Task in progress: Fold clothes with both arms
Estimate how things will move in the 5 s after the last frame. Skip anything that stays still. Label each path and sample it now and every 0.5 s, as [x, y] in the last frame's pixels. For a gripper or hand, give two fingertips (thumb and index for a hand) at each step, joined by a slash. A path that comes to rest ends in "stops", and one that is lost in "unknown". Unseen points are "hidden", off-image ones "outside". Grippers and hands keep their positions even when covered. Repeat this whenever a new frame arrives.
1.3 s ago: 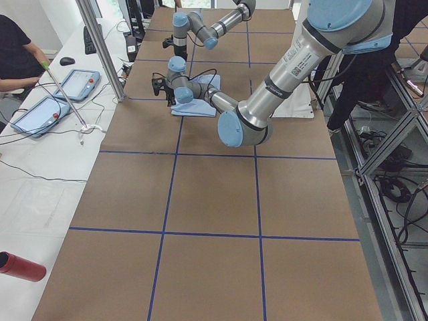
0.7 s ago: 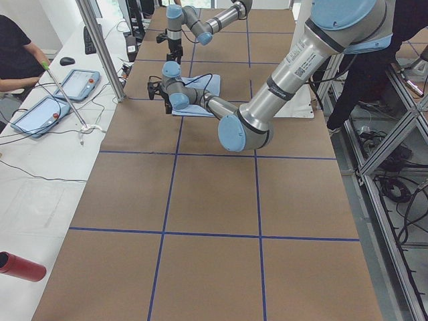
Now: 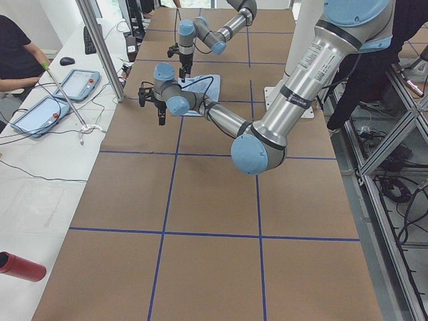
human hand on the left: outside outside outside outside [342, 92]/[343, 96] [352, 123]/[350, 127] [355, 152]/[350, 156] [344, 154]/[338, 156] outside outside outside
human hand on the right: outside outside outside outside outside outside [397, 131]/[402, 139] [414, 175]/[417, 183] outside outside outside
robot's left gripper: [160, 125]/[160, 110] [158, 125]/[158, 111] [158, 125]/[158, 111] [158, 125]/[158, 110] [159, 125]/[159, 110] [159, 126]/[159, 111] [159, 126]/[159, 111] [159, 126]/[159, 111] [158, 125]/[158, 110] [154, 130]/[157, 116] [139, 163]/[147, 148]
robot's right gripper: [186, 84]/[190, 76] [192, 88]/[196, 79] [198, 88]/[201, 79] [201, 90]/[203, 82] [199, 87]/[200, 82] [197, 85]/[198, 83] [197, 84]/[197, 84] [184, 81]/[184, 81] [174, 72]/[174, 72] [167, 56]/[169, 52] [175, 30]/[175, 23]

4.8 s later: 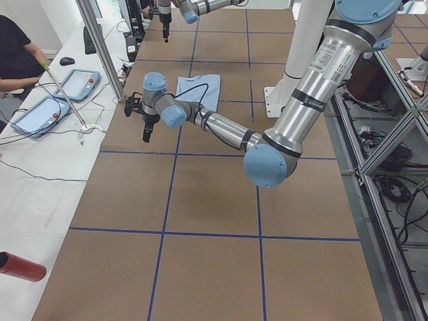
robot's left gripper: [144, 147]/[150, 132] [141, 193]/[151, 175] [157, 228]/[169, 207] [163, 233]/[174, 212] [176, 229]/[183, 207] [175, 237]/[183, 215] [175, 237]/[183, 215] [177, 232]/[184, 210] stops
robot's right gripper: [169, 39]/[170, 32] [187, 21]/[186, 16] [205, 12]/[204, 8] [209, 9]/[208, 5] [210, 7]/[211, 3] stops

